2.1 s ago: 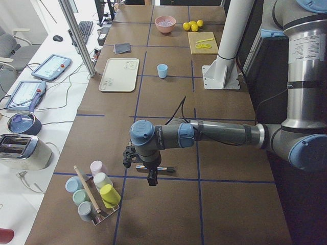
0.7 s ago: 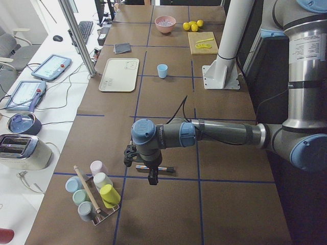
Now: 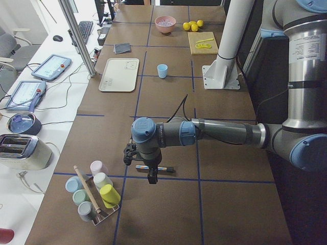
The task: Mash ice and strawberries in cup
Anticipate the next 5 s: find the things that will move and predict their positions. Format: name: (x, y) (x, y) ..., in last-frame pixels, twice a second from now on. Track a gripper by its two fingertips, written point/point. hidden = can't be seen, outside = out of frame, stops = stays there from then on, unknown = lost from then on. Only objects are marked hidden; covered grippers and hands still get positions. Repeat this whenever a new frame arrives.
clear ice cube: (167, 24) (167, 24) (167, 24) (167, 24) (167, 24) (167, 24) (167, 24) (167, 24) (167, 24) (167, 28) (166, 33)
robot's right gripper: (172, 7)/(171, 3) (172, 10)/(170, 5) (169, 18)/(170, 13) (168, 25)/(170, 21) (169, 27)/(172, 23) (168, 27)/(172, 23) (168, 28)/(171, 24) (168, 28)/(171, 25) (168, 27)/(169, 26) (166, 23)/(167, 22) (165, 26)/(166, 26)

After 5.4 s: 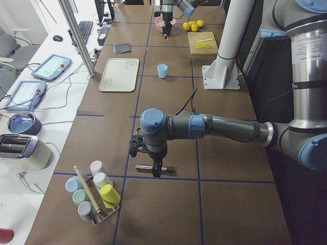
clear ice cube: (166, 38) (162, 51) (159, 60) hidden hidden hidden hidden hidden hidden hidden hidden
robot's right gripper: (166, 40)/(167, 40) (160, 57)/(162, 56) (160, 64)/(162, 63) (161, 66)/(164, 65) (159, 63)/(165, 60) (160, 41)/(165, 38) (166, 24)/(167, 21) (169, 21)/(167, 16) (169, 22)/(167, 17) (169, 25)/(167, 20) (169, 25)/(167, 20)

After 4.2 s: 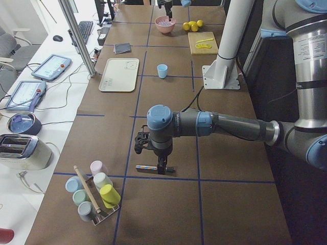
clear ice cube: (169, 23) (169, 23) (169, 23) (169, 23) (168, 20) (167, 24) (167, 35) (167, 46) (162, 60) hidden hidden
robot's right gripper: (170, 23)/(167, 18) (169, 25)/(167, 20) (169, 26)/(167, 21) (169, 25)/(167, 22) (167, 23)/(166, 22) (167, 21)/(166, 20) (166, 33)/(166, 32) (166, 52)/(167, 51) (162, 63)/(163, 62) (162, 65)/(163, 64) (161, 66)/(165, 63)

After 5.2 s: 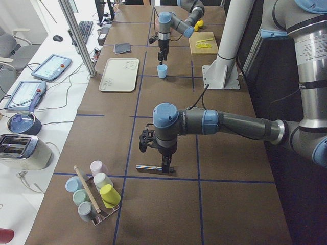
robot's right gripper: (161, 65)/(165, 60) (164, 49)/(165, 45) (168, 31)/(167, 26) (168, 23)/(166, 17) (167, 24)/(166, 18) (165, 26)/(163, 21) (165, 27)/(163, 22) (164, 27)/(163, 23) (164, 27)/(163, 23) (165, 27)/(164, 23) (165, 27)/(164, 25)

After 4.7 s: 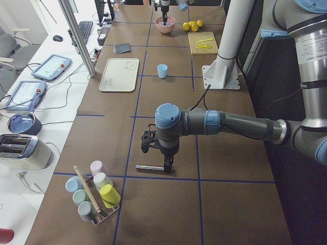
clear ice cube: (165, 24) (163, 22) (162, 21) (162, 27) (164, 40) (164, 48) (164, 57) (164, 63) hidden hidden hidden
robot's left gripper: (169, 171)/(171, 153) (169, 171)/(171, 153) (169, 171)/(171, 152) (169, 170)/(171, 152) (169, 170)/(171, 152) (169, 170)/(171, 152) (169, 170)/(171, 152) (169, 170)/(171, 152) (169, 170)/(171, 152) (165, 163)/(169, 145) (162, 149)/(166, 133)
robot's right gripper: (165, 27)/(164, 24) (164, 26)/(164, 25) (162, 21)/(162, 20) (161, 28)/(161, 27) (165, 47)/(165, 47) (163, 61)/(164, 60) (164, 64)/(165, 63) (163, 67)/(165, 65) (161, 63)/(166, 59) (162, 43)/(166, 39) (167, 26)/(169, 22)

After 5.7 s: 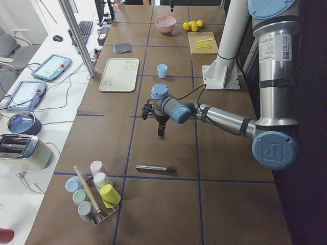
red strawberry: (161, 136) (161, 136) (161, 136) (161, 136) (161, 136) (161, 126) hidden hidden hidden hidden hidden
robot's left gripper: (162, 136)/(165, 123) (159, 137)/(161, 125) (160, 139)/(161, 127) (160, 140)/(162, 128) (161, 139)/(161, 131) (161, 133)/(161, 129) (162, 98)/(161, 94) (167, 71)/(166, 67) (166, 65)/(165, 62) (163, 65)/(162, 61) (162, 67)/(161, 60)

